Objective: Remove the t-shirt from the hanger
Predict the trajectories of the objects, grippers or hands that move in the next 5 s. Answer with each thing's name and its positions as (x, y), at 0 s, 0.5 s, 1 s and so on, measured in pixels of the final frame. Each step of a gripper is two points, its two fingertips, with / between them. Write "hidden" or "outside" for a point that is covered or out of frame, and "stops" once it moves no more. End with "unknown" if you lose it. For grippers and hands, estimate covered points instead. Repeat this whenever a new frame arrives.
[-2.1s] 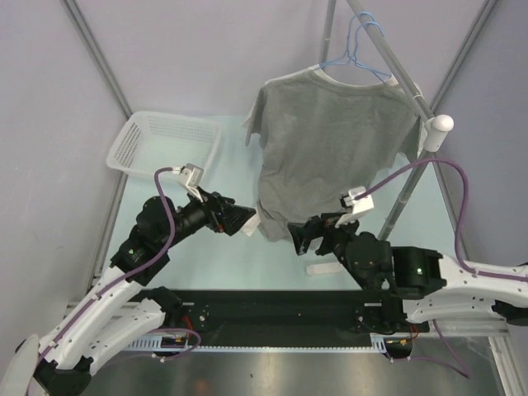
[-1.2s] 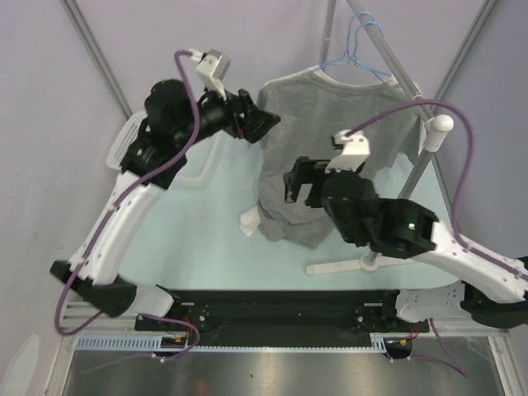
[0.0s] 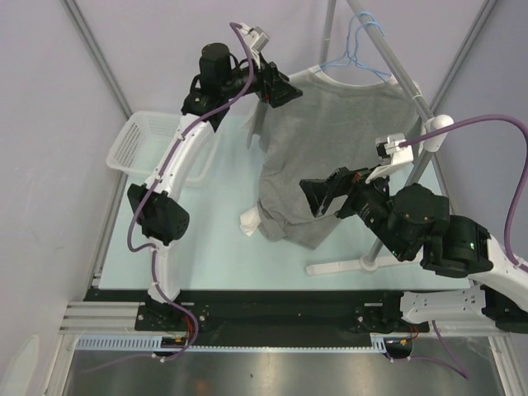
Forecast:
grey t-shirt: (322, 147) (327, 152) (343, 166) (327, 163) (308, 170) (291, 199) (280, 222) stops
blue wire hanger: (353, 71) (364, 83) (378, 100) (370, 102) (354, 116) (315, 165) (285, 205) stops
robot's left gripper: (289, 80)/(302, 91) (307, 107)/(311, 112) (317, 108)/(321, 112) (306, 89)/(311, 92) (295, 81)/(300, 81) (284, 80)/(288, 80) (261, 110)/(265, 111) (232, 206)/(239, 206) (201, 204)/(211, 206) (202, 209)/(213, 212) (202, 212)/(213, 215)
robot's right gripper: (302, 180)/(336, 172) (311, 183)/(343, 176) (317, 185)/(349, 179) (320, 186)/(352, 180) (319, 187)/(351, 181) (313, 184)/(346, 180) (303, 183)/(339, 183) (262, 205)/(294, 207) (263, 193)/(287, 201) (272, 194)/(285, 199) (278, 195)/(285, 197)

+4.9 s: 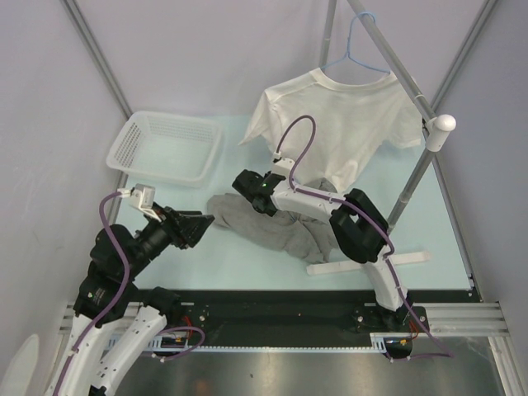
grey t-shirt: (280, 222) (280, 220) (274, 207) (283, 194) (285, 195) (283, 196) (257, 201) (253, 203) (259, 207) (281, 235) (280, 238)
blue wire hanger: (285, 205) (285, 203) (281, 176) (298, 152) (303, 153) (303, 155) (297, 162) (302, 172) (305, 173) (293, 177) (292, 177)
robot's left gripper: (202, 212)/(213, 215) (199, 211)/(211, 214) (189, 203)/(210, 208) (194, 201)/(218, 209) (194, 200)/(220, 205) (210, 198)/(210, 198) (159, 192)/(159, 192) (139, 197)/(139, 197) (150, 198)/(150, 198) (235, 207)/(235, 207) (172, 194)/(196, 192)
robot's right gripper: (278, 194)/(285, 197) (279, 190)/(279, 190) (274, 141)/(274, 141) (303, 127)/(303, 127) (311, 127)/(311, 127) (312, 129)/(312, 129) (308, 133)/(308, 133) (324, 150)/(324, 150) (336, 150)/(336, 150) (316, 148)/(316, 148) (316, 146)/(316, 146)

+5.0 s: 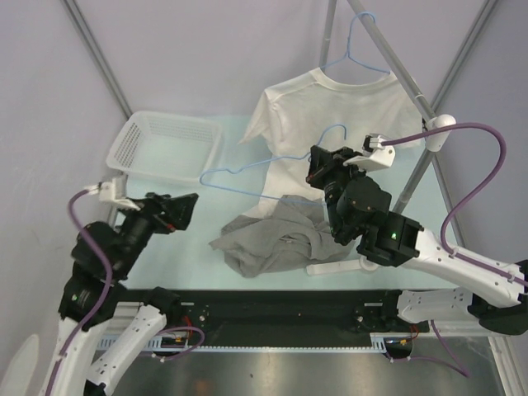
blue wire hanger: (292, 177) (291, 186) (296, 191) (298, 193) (292, 190) (264, 165) (283, 124) (348, 134) (383, 148) (389, 158) (413, 161)
robot's left gripper: (172, 194)/(196, 192) (185, 169)/(210, 182) (227, 198)/(239, 224) (234, 211)/(244, 231) (233, 216)/(233, 216) (216, 205)/(216, 205) (220, 170)/(220, 170) (279, 155)/(279, 155) (306, 178)/(306, 178) (306, 187)/(309, 193) (215, 160)/(240, 184)
robot's right gripper: (316, 146)/(316, 146) (306, 154)/(306, 154) (308, 157)/(308, 157) (308, 158)/(308, 158) (295, 159)/(317, 157) (291, 176)/(314, 170) (277, 237)/(277, 237) (269, 239)/(269, 239) (271, 234)/(271, 234) (275, 234)/(275, 234) (279, 234)/(279, 234)

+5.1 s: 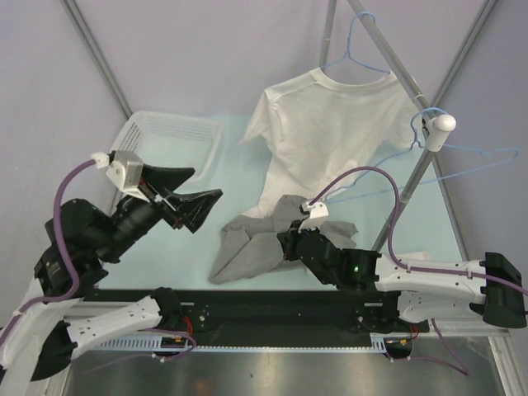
grey t-shirt: (277, 240) (277, 240) (277, 240) (278, 240) (280, 241) (281, 240) (283, 239) (275, 224) (212, 165) (153, 89) (168, 121)
blue wire hanger: (418, 161) (400, 156) (416, 161) (401, 159) (410, 163) (403, 157) (405, 163) (405, 161) (401, 157) (407, 162) (407, 163)
robot's left gripper: (200, 170)/(225, 189) (212, 230)/(234, 234) (218, 236)/(240, 238) (225, 232)/(247, 237) (245, 229)/(270, 239) (254, 240)/(278, 253) (263, 249)/(273, 252) (244, 212)/(244, 212) (186, 116)/(186, 116) (119, 25)/(119, 25) (165, 112)/(165, 112)
robot's right gripper: (279, 234)/(279, 234) (255, 248)/(283, 242) (275, 247)/(304, 245) (284, 250)/(286, 249) (278, 245)/(305, 243) (294, 247)/(321, 247) (294, 248)/(320, 247) (296, 248)/(323, 248) (296, 248)/(323, 247) (289, 245)/(316, 244) (288, 247)/(314, 245)

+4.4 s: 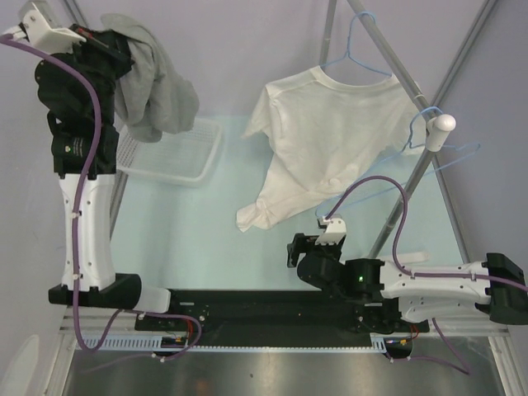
grey t-shirt: (152, 86) (166, 118) (181, 149) (167, 140) (168, 138) (178, 156) (179, 152) (181, 146) (182, 151) stops
robot's left gripper: (121, 28)/(121, 28) (162, 105)/(162, 105) (147, 123)/(147, 123) (125, 96)/(125, 96) (137, 97)/(137, 97) (191, 146)/(191, 146) (190, 134)/(190, 134) (187, 122)/(187, 122) (166, 143)/(182, 126) (210, 127)/(228, 121) (255, 57)/(274, 70)
robot's right gripper: (289, 245)/(316, 244) (288, 246)/(315, 245) (287, 248)/(314, 246) (286, 249)/(313, 248) (285, 249)/(312, 248) (285, 250)/(311, 248) (284, 250)/(311, 249) (283, 250)/(310, 248) (281, 252)/(307, 250) (282, 251)/(308, 249) (284, 250)/(310, 248)

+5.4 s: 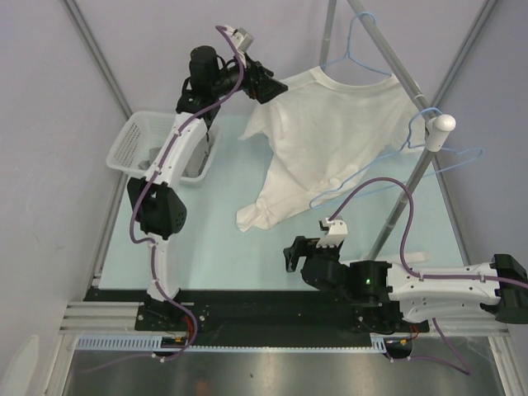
white t-shirt: (324, 139) (330, 147) (340, 162) (337, 160) (340, 158) (346, 154) (337, 138) (258, 170) (257, 213) (263, 219) (264, 224)
blue wire hanger: (347, 66) (353, 78) (367, 100) (367, 99) (371, 99) (372, 93) (355, 68) (251, 109) (254, 178) (268, 195) (273, 200)
robot's left gripper: (275, 75)/(288, 87) (301, 118)/(305, 125) (303, 130)/(307, 138) (297, 128)/(307, 145) (316, 140)/(322, 149) (324, 144)/(324, 144) (308, 123)/(308, 123) (224, 164)/(224, 164) (232, 229)/(232, 229) (243, 243)/(243, 243) (244, 248)/(244, 248)
robot's right gripper: (286, 249)/(312, 248) (286, 250)/(313, 248) (286, 252)/(312, 250) (286, 253)/(312, 251) (285, 254)/(312, 252) (285, 255)/(311, 252) (285, 255)/(311, 252) (280, 255)/(307, 252) (259, 251)/(286, 245) (253, 206)/(282, 202) (258, 193)/(286, 191)

